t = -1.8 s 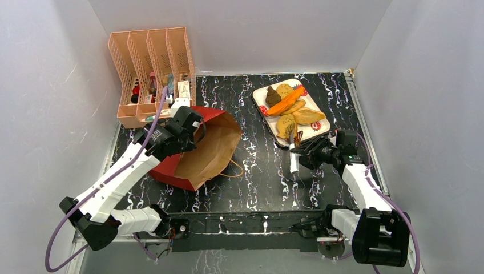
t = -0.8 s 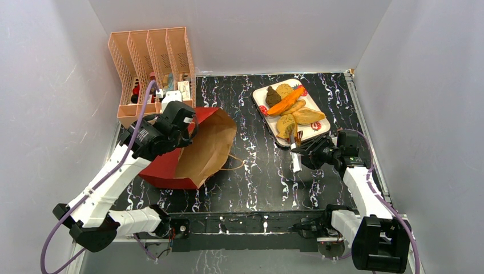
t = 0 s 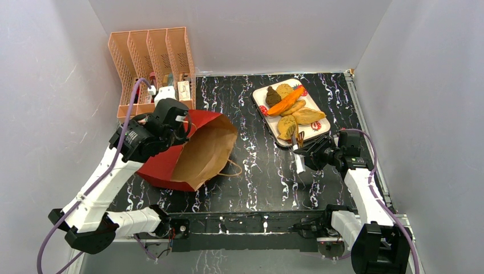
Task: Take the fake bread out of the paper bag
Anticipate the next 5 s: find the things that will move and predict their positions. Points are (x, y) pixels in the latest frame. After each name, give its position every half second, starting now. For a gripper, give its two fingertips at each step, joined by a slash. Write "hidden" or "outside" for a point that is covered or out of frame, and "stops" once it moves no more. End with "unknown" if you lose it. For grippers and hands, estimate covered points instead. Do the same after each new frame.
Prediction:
red paper bag: (189, 151) (198, 149) (204, 152) (211, 143) (219, 140) (218, 148) (213, 152) (215, 152) (213, 152) (217, 152) (217, 153)
metal tongs: (298, 151) (299, 149) (300, 146) (302, 142) (302, 139) (303, 138) (303, 138) (304, 136) (307, 129) (310, 118) (278, 121)
robot's left gripper: (181, 134)/(181, 134) (184, 123)/(184, 123) (189, 117)/(189, 117) (197, 106)/(197, 106) (206, 104)/(206, 104) (202, 112)/(202, 112) (200, 115)/(200, 115) (199, 117)/(199, 117) (201, 116)/(201, 116) stops
robot's right gripper: (295, 152)/(298, 158) (297, 151)/(299, 156) (299, 148)/(301, 153) (300, 144)/(303, 148) (302, 140)/(304, 144) (302, 140)/(305, 144) (303, 141)/(305, 145) (305, 137)/(307, 141) (307, 131)/(310, 134) (307, 119)/(309, 122) (268, 126)/(271, 128)

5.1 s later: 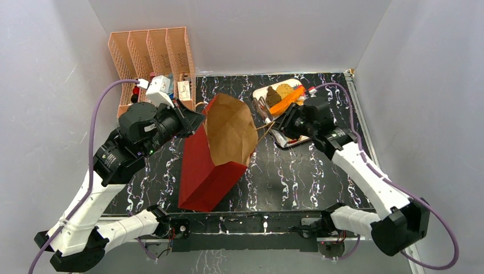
metal tongs: (268, 123) (264, 123) hidden hidden (250, 140) (250, 140) (249, 140) (249, 140) hidden hidden hidden
robot's left gripper: (204, 116)/(204, 116) (205, 111)/(205, 111) (210, 108)/(210, 108) (208, 108)/(208, 108) (200, 111)/(200, 111) (196, 114)/(196, 114) (196, 115)/(196, 115) (203, 117)/(203, 117) (209, 117)/(209, 117) stops
robot's right gripper: (270, 125)/(273, 127) (262, 126)/(265, 128) (252, 131)/(256, 132) (247, 135)/(250, 136) (246, 141)/(253, 142) (243, 135)/(262, 138) (254, 119)/(273, 123) (254, 111)/(271, 115) (240, 128)/(257, 129) (235, 143)/(251, 143) (239, 140)/(255, 141)

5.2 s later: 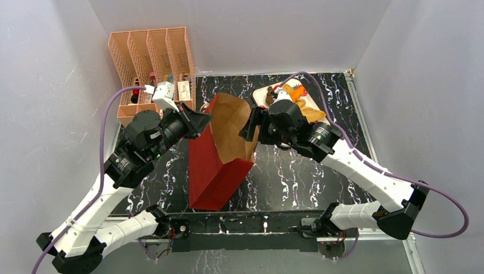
red paper bag: (221, 151) (224, 150) (225, 150) (225, 148) (225, 147) (224, 147) (223, 147) (218, 146) (218, 139) (219, 121) (214, 111)
robot's left gripper: (211, 116)/(211, 116) (212, 116)/(212, 116) (214, 115)/(214, 115) (215, 115)/(215, 115) (216, 113)/(216, 113) (219, 112)/(219, 112) (219, 112)/(219, 112) (211, 116)/(214, 115) (186, 123)/(196, 120) (163, 129)/(173, 123) (165, 139)/(175, 134)
robot's right gripper: (241, 134)/(257, 136) (243, 130)/(259, 132) (246, 131)/(262, 134) (249, 135)/(266, 138) (253, 141)/(270, 145) (252, 143)/(269, 147) (243, 142)/(260, 146) (245, 144)/(245, 144) (240, 133)/(240, 133) (239, 123)/(239, 123) (224, 108)/(224, 108)

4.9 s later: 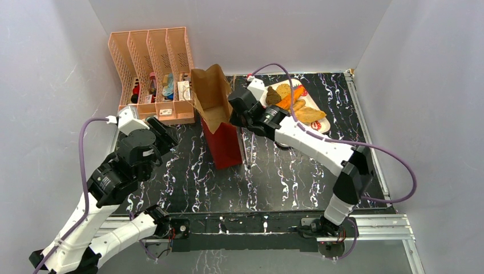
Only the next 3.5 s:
red paper bag: (216, 116) (208, 98) stops
robot's left gripper: (164, 135)/(174, 129) (166, 148)/(176, 142) (167, 153)/(177, 147) (169, 151)/(178, 145) (166, 150)/(176, 144) (161, 144)/(173, 139) (158, 143)/(172, 139) (156, 144)/(171, 139)
robot's right gripper: (232, 116)/(232, 116) (219, 95)/(219, 95) (217, 90)/(226, 93) (217, 90)/(229, 93) (218, 89)/(233, 91) (261, 91)/(287, 96) (282, 109)/(306, 118) (290, 111)/(313, 123)

